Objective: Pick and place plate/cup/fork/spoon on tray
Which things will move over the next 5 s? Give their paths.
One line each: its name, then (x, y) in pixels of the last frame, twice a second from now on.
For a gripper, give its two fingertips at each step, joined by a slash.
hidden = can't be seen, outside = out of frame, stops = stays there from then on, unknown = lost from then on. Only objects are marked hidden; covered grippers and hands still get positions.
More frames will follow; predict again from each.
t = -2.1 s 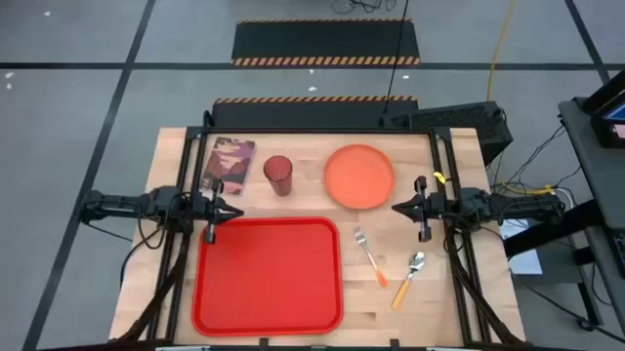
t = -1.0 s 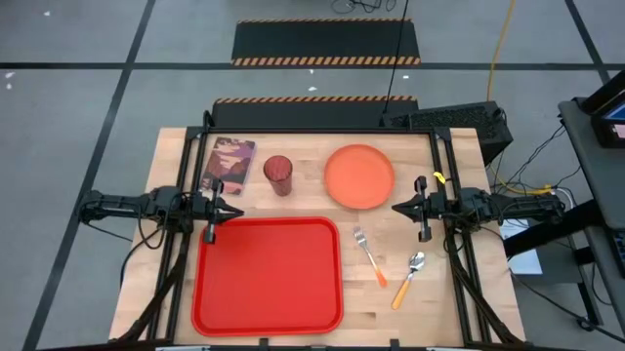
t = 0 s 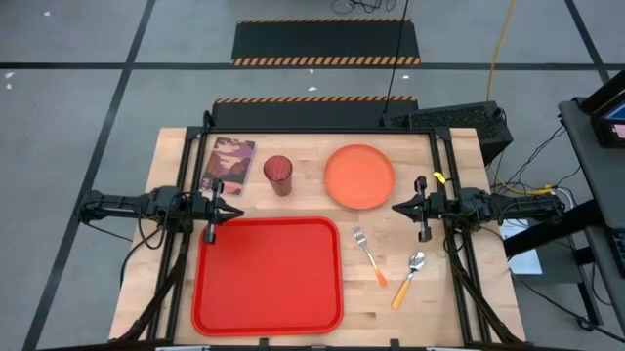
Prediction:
robot's left gripper: (244, 214)/(243, 215) (244, 214)/(243, 215) (244, 214)/(243, 215) (244, 214)/(243, 215) (244, 214)/(243, 215) (244, 214)/(243, 215) (244, 213)/(243, 215) (243, 212)/(243, 214) (243, 212)/(243, 214) (239, 200)/(239, 202) (250, 186)/(250, 187)
robot's right gripper: (393, 208)/(393, 208) (393, 208)/(393, 208) (393, 208)/(393, 208) (393, 208)/(393, 208) (393, 208)/(393, 208) (398, 203)/(398, 203) (412, 184)/(412, 184) (387, 169)/(387, 169) (363, 174)/(363, 174) (355, 187)/(355, 187) (352, 189)/(352, 189)

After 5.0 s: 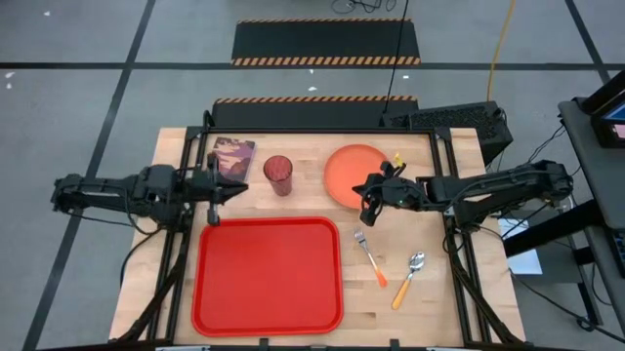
red translucent cup: (278, 175) (278, 175) (278, 175) (278, 175) (279, 175) (285, 174) (286, 187) (287, 189) (289, 191) (290, 193) (299, 197)
robot's left gripper: (250, 186)/(250, 187) (274, 182)/(274, 184) (280, 174)/(281, 180) (280, 174)/(281, 187) (282, 178)/(283, 183) (287, 189)/(287, 190) (286, 203)/(285, 204) (287, 204)/(286, 205) (289, 205)/(288, 207) (291, 207)/(291, 208) (298, 198)/(297, 205)
robot's right gripper: (352, 189)/(352, 189) (352, 195)/(352, 195) (350, 194)/(350, 194) (351, 194)/(351, 194) (346, 191)/(346, 191) (303, 197)/(304, 192) (289, 204)/(289, 193) (294, 202)/(293, 195) (295, 206)/(294, 202) (294, 210)/(293, 206) (296, 208)/(296, 207)

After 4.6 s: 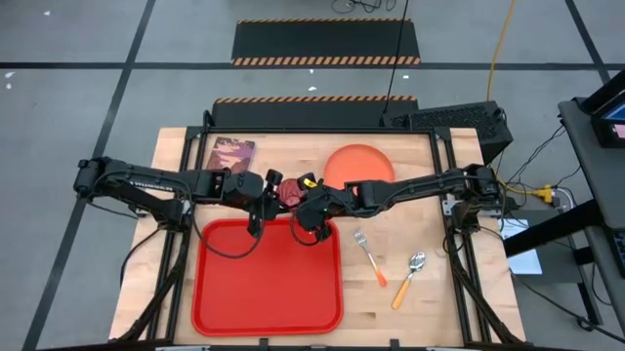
red translucent cup: (290, 193) (301, 198) (311, 202) (313, 213) (317, 222) (321, 226) stops
robot's left gripper: (292, 207)/(291, 208) (298, 191)/(297, 201) (275, 174)/(276, 186) (265, 187)/(267, 198) (262, 198)/(264, 210) (261, 198)/(263, 210) (262, 198)/(264, 210) (262, 198)/(264, 210) (262, 198)/(264, 210) (263, 198)/(264, 210) (270, 202)/(271, 213)
robot's right gripper: (294, 209)/(294, 207) (298, 208)/(298, 208) (315, 211)/(315, 211) (316, 228)/(316, 228) (312, 233)/(312, 233) (315, 238)/(315, 238) (318, 240)/(318, 239) (315, 241)/(316, 235) (321, 219)/(324, 206) (350, 201)/(355, 190) (357, 211)/(360, 202)

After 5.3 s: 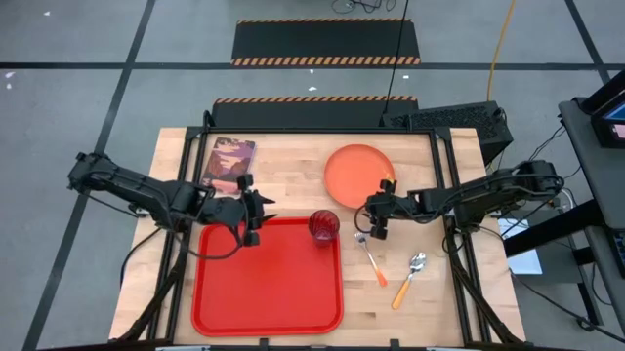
orange plate: (358, 176) (360, 177) (369, 175) (359, 176) (338, 193) (306, 227) (297, 254) (299, 257) (296, 259) (289, 269) (280, 280)
robot's left gripper: (276, 202)/(277, 214) (277, 201)/(278, 212) (277, 201)/(278, 213) (282, 206)/(283, 218) (285, 226)/(284, 240) (273, 276)/(269, 290) (281, 300)/(274, 319) (279, 289)/(275, 301) (281, 294)/(280, 295) (268, 307)/(268, 308) (271, 302)/(271, 303)
robot's right gripper: (362, 212)/(364, 203) (370, 208)/(371, 201) (361, 203)/(361, 202) (349, 202)/(350, 202) (343, 225)/(343, 225) (314, 266)/(314, 266) (313, 294)/(313, 293) (317, 298)/(317, 298) (319, 298)/(319, 298) (318, 301)/(316, 294) (319, 296)/(317, 288)

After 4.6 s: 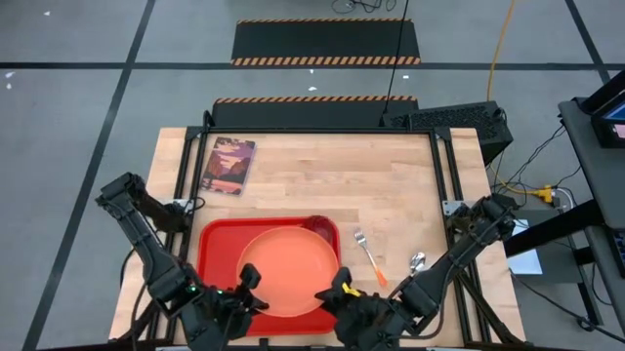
orange plate: (288, 271) (278, 282) (269, 291) (266, 292) (272, 284) (273, 280) (276, 271) stops
robot's left gripper: (269, 307)/(269, 308) (267, 305)/(267, 306) (246, 335)/(246, 335) (252, 330)/(252, 331) (263, 320)/(263, 320) (268, 313)/(267, 315) (270, 302)/(269, 308) (274, 311)/(272, 319) (263, 283)/(263, 290) (266, 300)/(265, 304) (268, 307)/(268, 307)
robot's right gripper: (318, 303)/(315, 294) (321, 300)/(320, 291) (333, 314)/(332, 305) (333, 309)/(333, 300) stops

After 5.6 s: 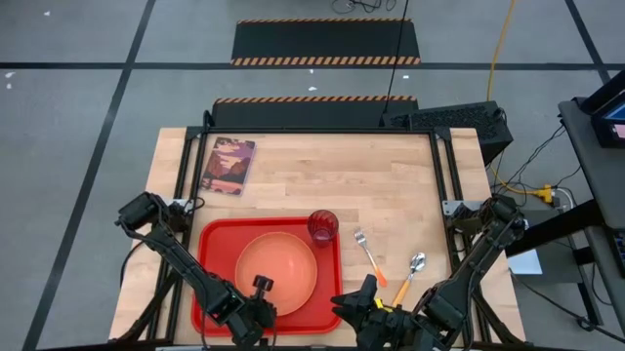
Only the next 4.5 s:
fork with orange handle: (370, 256) (370, 256) (370, 256) (370, 256) (370, 256) (371, 256) (371, 254) (370, 245) (364, 242) (346, 244)
robot's left gripper: (270, 313)/(270, 314) (270, 304)/(270, 304) (261, 268)/(261, 269) (256, 244)/(256, 244) (259, 237)/(259, 239) (260, 238)/(260, 240) (260, 238)/(260, 240) (265, 239)/(265, 242) (289, 247)/(289, 250) (318, 251)/(320, 268)
robot's right gripper: (332, 308)/(332, 299) (332, 308)/(332, 298) (341, 286)/(343, 275) (365, 260)/(370, 252) (365, 255)/(373, 246) (365, 254)/(371, 247) (369, 249)/(369, 249) (367, 241)/(367, 241) (354, 233)/(354, 233) (335, 235)/(335, 235)

